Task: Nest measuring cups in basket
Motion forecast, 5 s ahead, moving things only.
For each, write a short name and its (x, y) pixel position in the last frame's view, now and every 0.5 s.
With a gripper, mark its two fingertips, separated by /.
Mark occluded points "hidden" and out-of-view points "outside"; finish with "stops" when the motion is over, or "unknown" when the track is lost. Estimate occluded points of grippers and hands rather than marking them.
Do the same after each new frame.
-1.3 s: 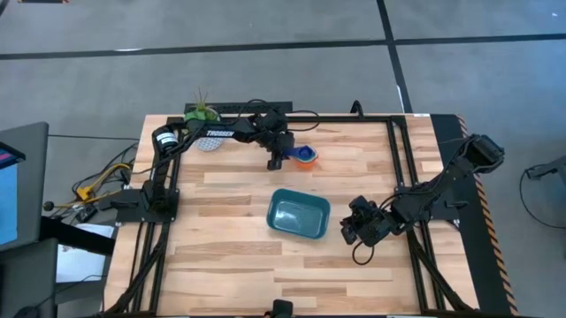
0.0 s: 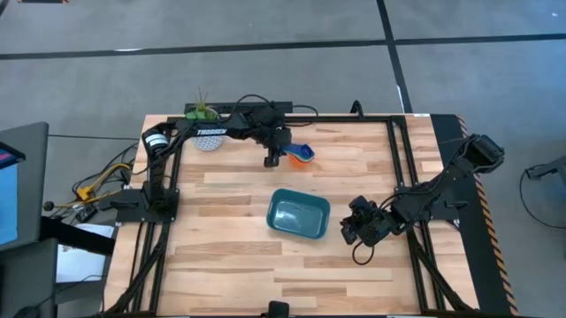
nested measuring cups: (299, 155) (296, 158) (293, 162) (290, 165) (291, 167) (292, 169) (296, 173) (297, 173) stops
robot's left gripper: (288, 146)/(288, 153) (283, 151)/(283, 158) (274, 158)/(274, 164) (275, 160)/(274, 167) (276, 162)/(275, 170) (278, 161)/(275, 171) (285, 164)/(282, 173) (285, 164)/(282, 171) (284, 164)/(282, 171) (286, 162)/(284, 170) (289, 163)/(287, 171)
robot's right gripper: (340, 224)/(343, 221) (337, 215)/(341, 212) (328, 205)/(332, 202) (329, 206)/(332, 203) (329, 210)/(333, 207) (329, 210)/(333, 206) (330, 210)/(333, 207) (328, 205)/(332, 201) (323, 181)/(327, 178) (324, 179)/(326, 175) (328, 178)/(331, 174)

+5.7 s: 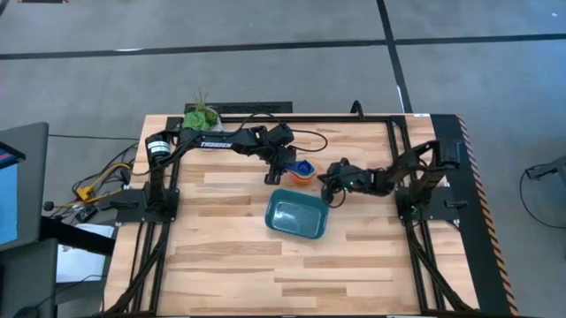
nested measuring cups: (302, 171) (301, 171) (301, 169) (300, 167) (300, 165) (301, 170) (301, 175) (302, 181) (302, 194) (303, 207) (304, 213)
robot's left gripper: (289, 163)/(287, 171) (289, 162)/(287, 171) (290, 162)/(288, 171) (291, 158)/(290, 166) (294, 155)/(292, 163) (296, 159)/(294, 167) (296, 159)/(294, 168) (295, 169)/(293, 178) (296, 190)/(294, 200) (294, 199)/(292, 208) (296, 200)/(295, 210)
robot's right gripper: (317, 177)/(317, 177) (314, 171)/(314, 171) (314, 170)/(314, 170) (313, 169)/(313, 169) (314, 166)/(314, 165) (316, 167)/(316, 167) (315, 169)/(316, 169) (315, 180)/(316, 180) (318, 201)/(318, 201) (315, 211)/(315, 210) (319, 213)/(320, 212)

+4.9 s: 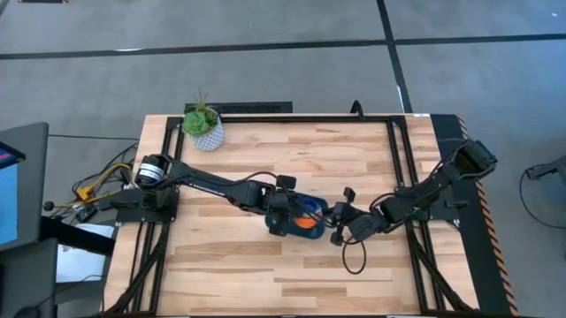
robot's left gripper: (296, 200)/(295, 210) (297, 200)/(295, 210) (296, 199)/(295, 208) (306, 199)/(305, 206) (274, 179)/(274, 179) (241, 166)/(241, 166) (228, 172)/(228, 172) (229, 177)/(229, 177) (228, 183)/(228, 183) (223, 191)/(223, 191) (222, 192)/(222, 192)
robot's right gripper: (319, 213)/(319, 211) (321, 216)/(322, 212) (327, 212)/(328, 210) (335, 203)/(335, 203) (331, 193)/(332, 192) (346, 175)/(346, 175) (351, 175)/(351, 175) (351, 182)/(351, 182) (349, 185)/(349, 182) (356, 181)/(355, 178) (353, 181)/(353, 178)

